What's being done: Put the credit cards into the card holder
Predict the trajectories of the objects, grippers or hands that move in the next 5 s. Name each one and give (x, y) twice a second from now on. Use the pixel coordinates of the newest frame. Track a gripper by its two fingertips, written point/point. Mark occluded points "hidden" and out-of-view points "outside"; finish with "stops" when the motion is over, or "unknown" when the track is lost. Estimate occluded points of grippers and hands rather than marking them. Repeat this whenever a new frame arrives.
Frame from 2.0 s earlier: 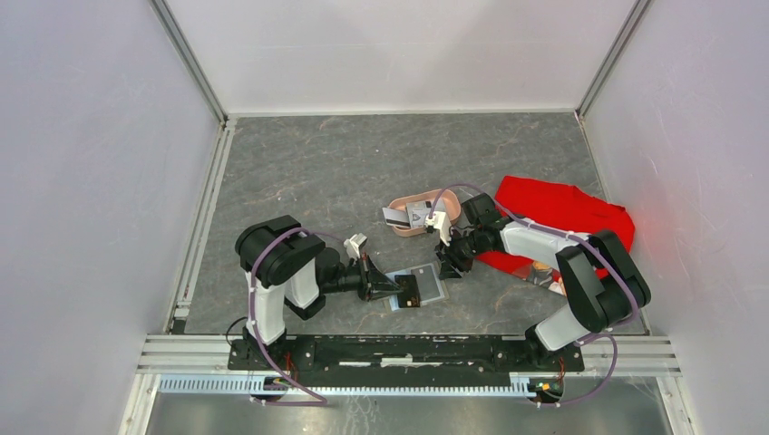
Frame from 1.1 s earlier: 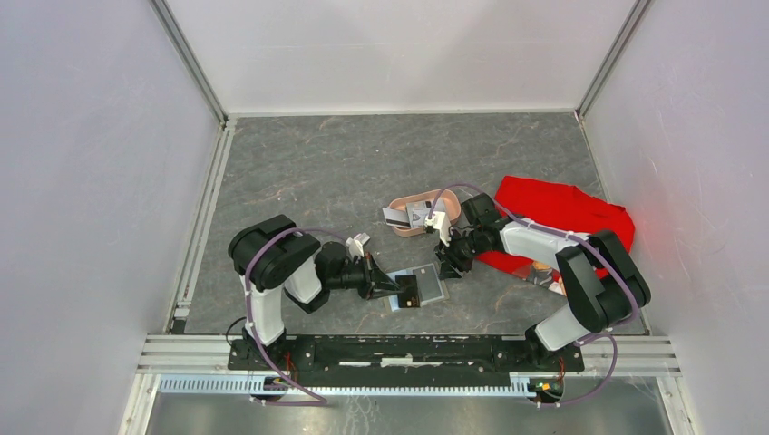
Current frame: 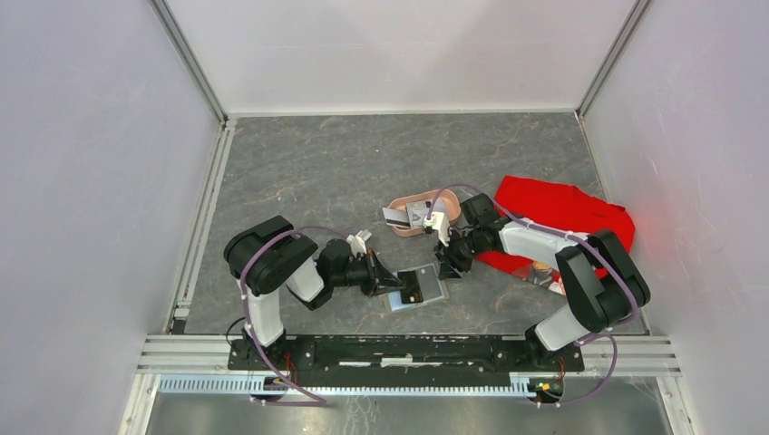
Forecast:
robot's right gripper: (438, 277)/(440, 268) (438, 277)/(440, 268) (438, 277)/(440, 268) (439, 277)/(442, 265) (439, 271)/(442, 255) (424, 281)/(424, 280) (426, 283)/(426, 283) (425, 285)/(425, 283) (435, 270)/(435, 269) (445, 273)/(445, 273) (443, 275)/(443, 275)

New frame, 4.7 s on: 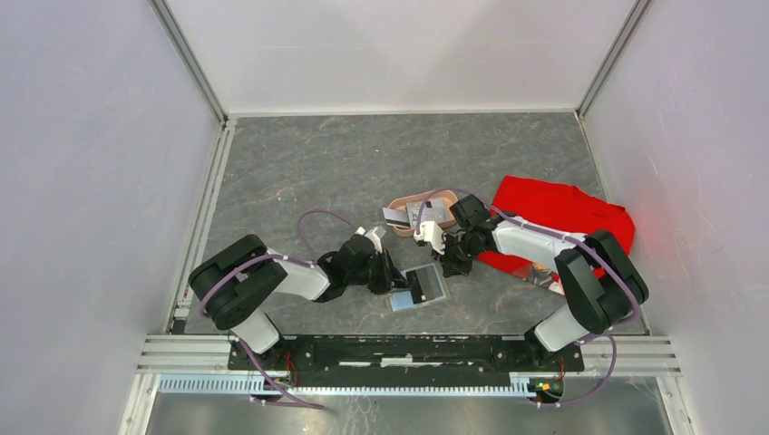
robot's left gripper: (410, 287)/(410, 287) (419, 286)/(419, 286) (415, 285)/(420, 283) (393, 251)/(407, 255) (375, 228)/(397, 238) (369, 219)/(395, 227) (364, 192)/(394, 198) (365, 192)/(394, 199) (360, 196)/(388, 203) stops
robot's right gripper: (443, 275)/(443, 275) (443, 275)/(443, 275) (445, 271)/(445, 266) (457, 249)/(458, 241) (453, 235)/(455, 212) (434, 208)/(439, 190) (413, 211)/(428, 199) (408, 204)/(428, 194) (404, 211)/(424, 203) stops

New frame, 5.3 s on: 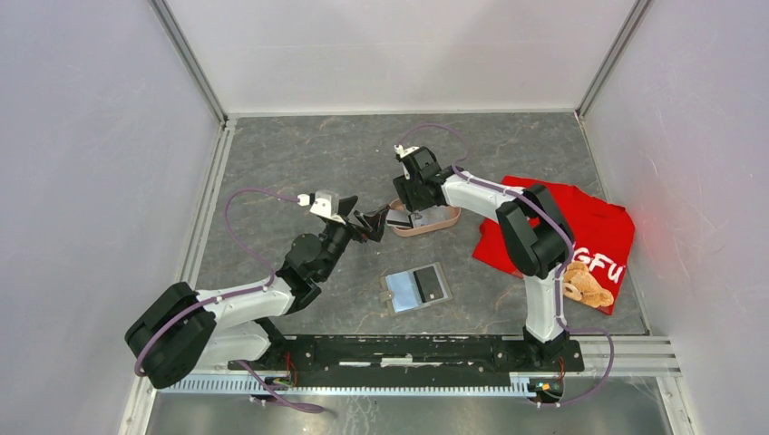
robot's left gripper: (358, 196)/(386, 204) (358, 197)/(386, 205) (358, 197)/(386, 205) (357, 197)/(386, 205) (357, 197)/(385, 204) (357, 197)/(385, 204) (357, 197)/(385, 204) (357, 197)/(385, 205) (357, 197)/(385, 205) (362, 205)/(384, 208) (373, 207)/(392, 208)
robot's right gripper: (409, 208)/(427, 201) (408, 205)/(421, 200) (406, 208)/(427, 197) (408, 212)/(430, 200) (409, 212)/(428, 201) (409, 211)/(425, 202) (409, 210)/(423, 201) (403, 205)/(417, 197) (399, 199)/(413, 190) (407, 203)/(417, 198) (409, 196)/(419, 190)

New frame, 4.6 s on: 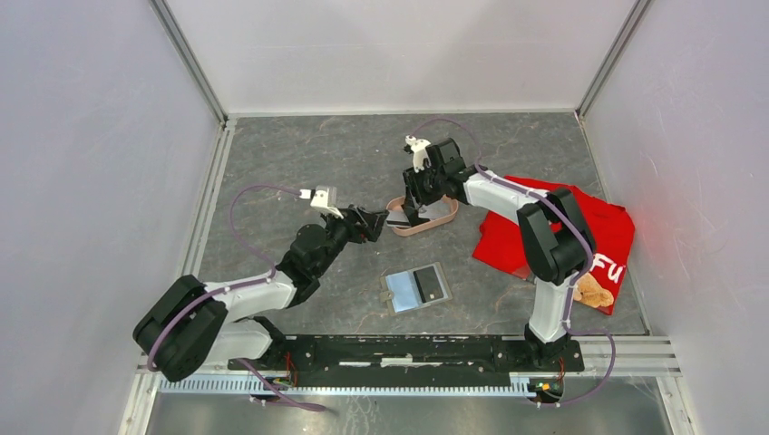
robot's left gripper: (365, 208)/(386, 210) (378, 204)/(396, 205) (403, 198)/(411, 196) (401, 212)/(413, 208) (401, 211)/(416, 206) stops
robot's right gripper: (406, 203)/(416, 198) (412, 194)/(423, 187) (433, 195)/(433, 195) (427, 201)/(427, 201) (428, 203)/(428, 203) (429, 202)/(429, 202) (433, 200)/(434, 199) (422, 205)/(423, 204) (431, 201)/(432, 199) (431, 206)/(432, 205) (424, 207)/(425, 205)

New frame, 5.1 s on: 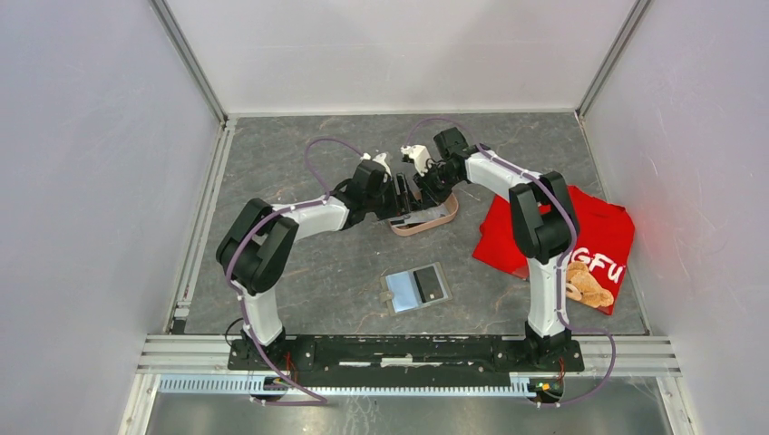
robot's left gripper: (402, 212)/(419, 208) (394, 210)/(413, 208) (386, 212)/(393, 212) (383, 224)/(389, 223) (392, 216)/(392, 216) (402, 215)/(403, 215) (402, 215)/(407, 215) (402, 215)/(411, 214) (400, 212)/(414, 210) stops

